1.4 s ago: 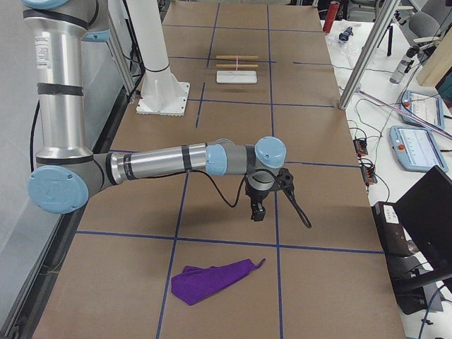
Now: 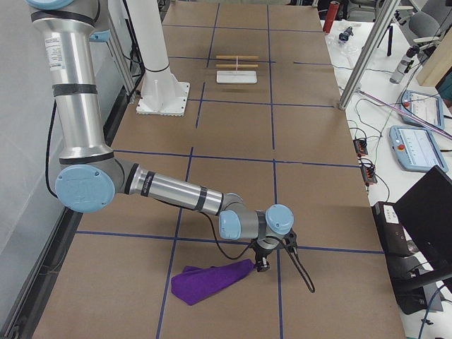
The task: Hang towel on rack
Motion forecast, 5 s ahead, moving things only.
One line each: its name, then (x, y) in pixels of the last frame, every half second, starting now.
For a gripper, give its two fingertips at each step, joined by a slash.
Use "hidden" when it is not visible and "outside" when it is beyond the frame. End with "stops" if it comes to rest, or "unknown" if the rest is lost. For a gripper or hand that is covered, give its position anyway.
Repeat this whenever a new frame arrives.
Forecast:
purple towel: (210, 280) (210, 280) (221, 275) (240, 266) (249, 210) (258, 151) (255, 120) (248, 101) (241, 85) (236, 82) (236, 81)
robot's left gripper: outside outside outside outside outside outside outside (264, 15)/(268, 15) (254, 33)/(262, 32) (251, 41)/(262, 41) (246, 48)/(256, 48)
robot's right gripper: (252, 248)/(256, 267) (247, 259)/(250, 275) (249, 266)/(250, 267) (270, 243)/(270, 244) (270, 181)/(271, 181) (268, 119)/(268, 120) (261, 79)/(261, 80) (252, 62)/(252, 63) (245, 56)/(245, 57) (240, 54)/(240, 54) (239, 54)/(239, 54)

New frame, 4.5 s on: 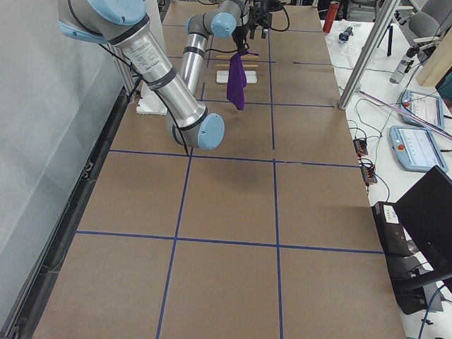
purple towel: (237, 82) (236, 81) (235, 81) (234, 81) (234, 81) (234, 82) (237, 79) (239, 78) (240, 74) (242, 68) (244, 65)
robot's left gripper: (252, 41)/(262, 40) (246, 47)/(257, 47) (240, 53)/(249, 53) (239, 53)/(247, 54) (243, 55)/(243, 55) (242, 54)/(243, 54) (242, 54)/(242, 54) (242, 53)/(242, 53) (248, 46)/(248, 46) (245, 38)/(245, 38) (244, 36)/(244, 36)
robot's right gripper: (240, 54)/(240, 54) (239, 54)/(239, 54) (238, 53)/(239, 53) (238, 52)/(238, 52) (238, 52)/(238, 52) (239, 52)/(239, 53) (235, 47)/(243, 59) (236, 62)/(244, 76) (241, 82)/(248, 96) (247, 89)/(252, 104) (249, 91)/(253, 106)

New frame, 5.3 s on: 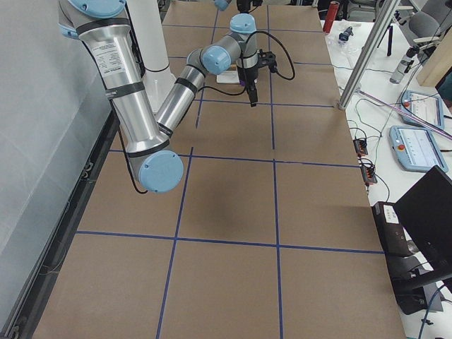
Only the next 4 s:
robot's left gripper: (243, 36)/(244, 36) (243, 36)/(248, 37) (244, 27)/(246, 29) (252, 9)/(249, 14) outside outside outside outside outside
robot's right gripper: (249, 92)/(253, 106) (252, 102)/(256, 117) (267, 139)/(270, 157) (272, 191)/(276, 214) (269, 215)/(272, 242) (262, 223)/(263, 250) (263, 216)/(263, 241) (263, 212)/(263, 237) (262, 211)/(263, 236)

